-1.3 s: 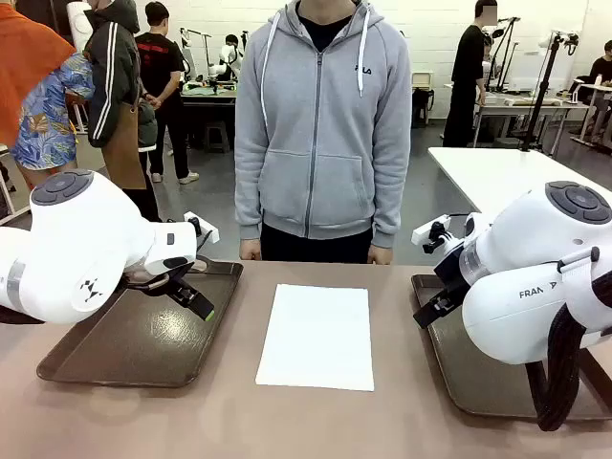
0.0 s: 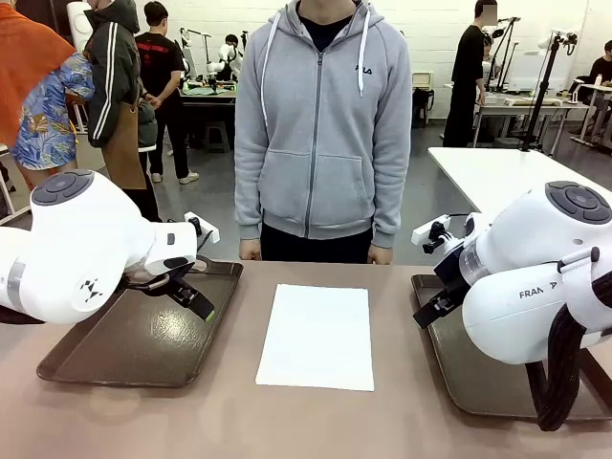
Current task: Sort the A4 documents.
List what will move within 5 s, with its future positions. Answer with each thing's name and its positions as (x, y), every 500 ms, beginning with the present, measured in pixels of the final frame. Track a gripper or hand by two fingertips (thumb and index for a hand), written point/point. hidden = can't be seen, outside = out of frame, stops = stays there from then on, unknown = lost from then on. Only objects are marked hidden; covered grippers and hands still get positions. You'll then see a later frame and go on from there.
hand on the left: (258, 259)/(252, 264) (258, 259)/(252, 264) (258, 259)/(252, 264) (258, 259)/(252, 264) (258, 259)/(252, 264) (258, 259)/(252, 264) (258, 259)/(252, 264) (258, 259)/(252, 264) (266, 258)/(258, 264) (279, 267)/(266, 273) (294, 283)/(272, 288)
robot's left gripper: (211, 318)/(181, 296) (211, 318)/(181, 296) (187, 298)/(155, 279) (154, 286)/(128, 271) (108, 270)/(89, 259) (82, 257)/(67, 247) (86, 262)/(73, 252) (89, 267)/(75, 258) stops
robot's right gripper: (450, 302)/(417, 322) (450, 302)/(417, 322) (469, 279)/(435, 294) (527, 234)/(495, 252) (567, 229)/(538, 240) (574, 235)/(547, 244) stops

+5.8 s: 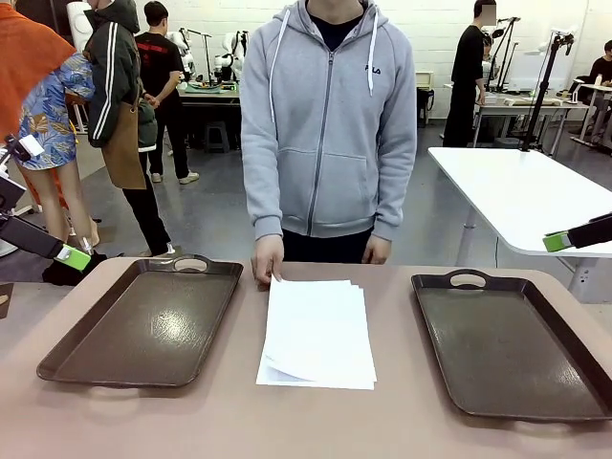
white A4 sheet: (315, 326) (303, 309) (308, 284) (319, 257) (325, 233) (315, 221) (316, 219) (317, 218) (319, 217) (325, 214) (327, 212)
hand on the left: (279, 280)/(270, 283) (273, 255)/(286, 252) (278, 239)/(289, 239) (285, 226)/(287, 230) (291, 215)/(285, 222) (286, 212)/(278, 220) (285, 212)/(277, 219) (284, 212)/(276, 218) (285, 212)/(277, 218) (288, 211)/(292, 219) (291, 210)/(290, 219)
hand on the right: (364, 262)/(372, 267) (360, 253)/(357, 260) (360, 245)/(359, 251) (362, 236)/(366, 241) (362, 228)/(371, 232) (357, 220)/(365, 227) (355, 217)/(364, 224) (354, 214)/(363, 221) (355, 213)/(364, 220) (360, 212)/(366, 219) (362, 211)/(369, 218)

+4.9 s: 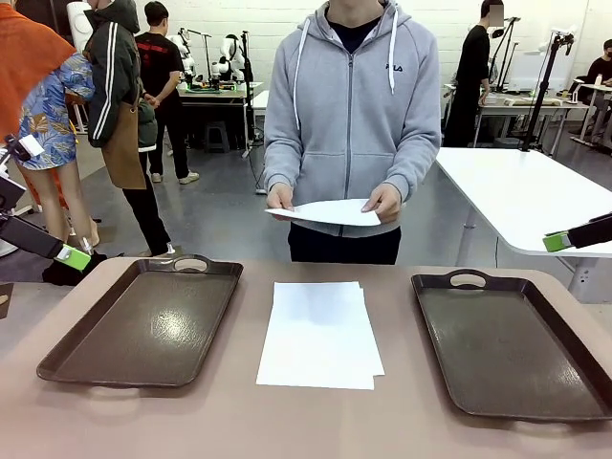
white A4 sheet: (328, 211) (324, 216) (321, 220) (325, 215) (317, 215) (315, 212) (312, 213) (308, 215) stops
hand on the left: (292, 210)/(293, 220) (288, 208)/(281, 216) (283, 212)/(275, 219) (285, 210)/(279, 218) (279, 210)/(278, 218) (278, 207)/(284, 217) (276, 208)/(279, 218) (272, 209)/(269, 217) (271, 209)/(266, 216) stops
hand on the right: (363, 210)/(369, 218) (359, 215)/(368, 220) (355, 214)/(364, 219) (357, 212)/(366, 217) (451, 256)/(478, 266) (494, 270)/(530, 286) (490, 268)/(526, 283) (486, 267)/(523, 283) stops
robot's right gripper: (575, 236)/(547, 245) (575, 236)/(547, 245) (575, 236)/(547, 245) (575, 236)/(547, 245) (575, 236)/(547, 245) (575, 236)/(547, 245) (575, 236)/(547, 245) (575, 236)/(547, 245) (569, 241)/(542, 248) (497, 251)/(475, 243) (420, 256)/(404, 229)

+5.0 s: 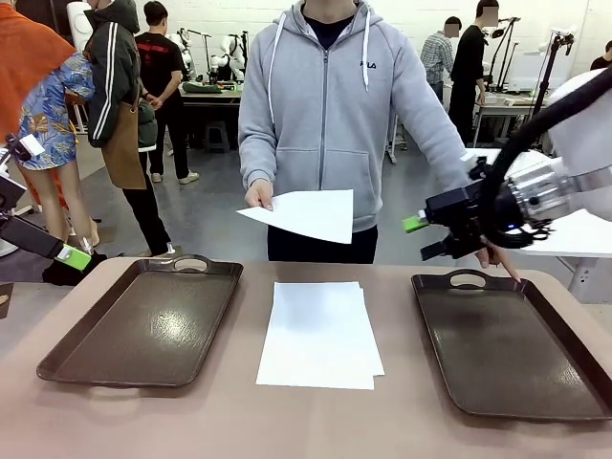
white A4 sheet: (305, 214) (307, 218) (309, 220) (310, 222) (311, 223) (312, 222) (312, 221) (312, 220) (312, 220) (308, 223) (308, 239)
hand on the left: (271, 209)/(264, 214) (272, 211)/(265, 216) (273, 213)/(265, 218) (273, 214)/(266, 219) (274, 215)/(267, 220) (275, 214)/(268, 219) (276, 213)/(268, 218) (276, 212)/(268, 218) (277, 212)/(269, 218) (274, 212)/(266, 218) (265, 219)/(263, 229)
robot's right gripper: (420, 256)/(404, 229) (381, 249)/(370, 216) (356, 253)/(347, 219) (350, 240)/(344, 203) (345, 242)/(340, 205) (340, 237)/(337, 199) (336, 242)/(334, 207) (332, 234)/(331, 216) (335, 225)/(335, 224) (333, 224)/(333, 223) (334, 230)/(334, 229)

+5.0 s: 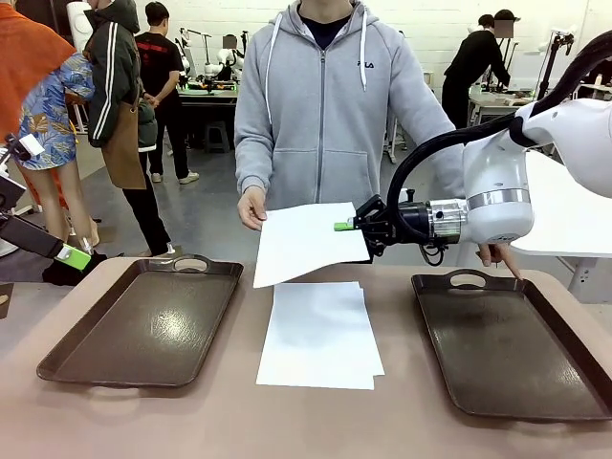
white A4 sheet: (308, 239) (320, 242) (328, 241) (341, 234) (401, 241) (445, 262) (468, 283) (475, 301) (482, 312) (491, 322) (498, 330)
hand on the left: (265, 219)/(263, 229) (264, 229)/(278, 226) (268, 252)/(274, 259) (260, 256)/(254, 262) stops
robot's right gripper: (334, 230)/(334, 229) (334, 226)/(334, 226) (334, 226)/(334, 226) (348, 222)/(348, 222) (410, 225)/(410, 224) (454, 241)/(454, 241) (477, 261)/(477, 261) (485, 284)/(485, 284) (499, 301)/(499, 300) (512, 317)/(512, 317) (517, 319)/(517, 318)

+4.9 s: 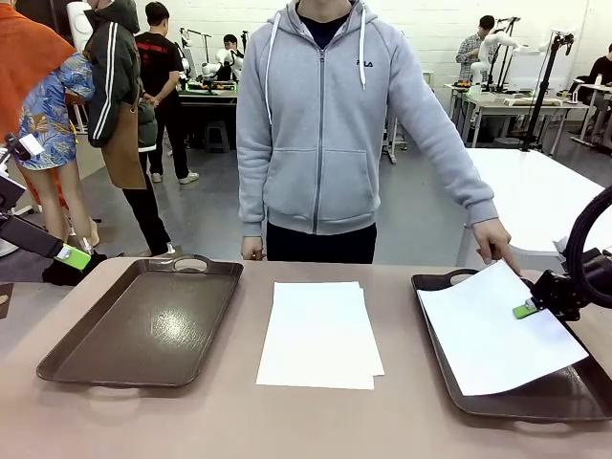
hand on the right: (488, 262)/(521, 275) (490, 261)/(524, 275) (492, 261)/(526, 274) (493, 258)/(527, 271) (487, 248)/(520, 261) (442, 247)/(464, 257) (378, 256)/(383, 260) (375, 256)/(380, 261) stops
robot's right gripper: (516, 318)/(516, 317) (520, 324)/(519, 324) (521, 324)/(521, 323) (528, 330)/(519, 318) (547, 333)/(526, 310) (560, 332)/(534, 305) (558, 333)/(531, 306) (559, 333)/(533, 306) (559, 333)/(533, 306) (559, 333)/(533, 306) (564, 308)/(541, 289)

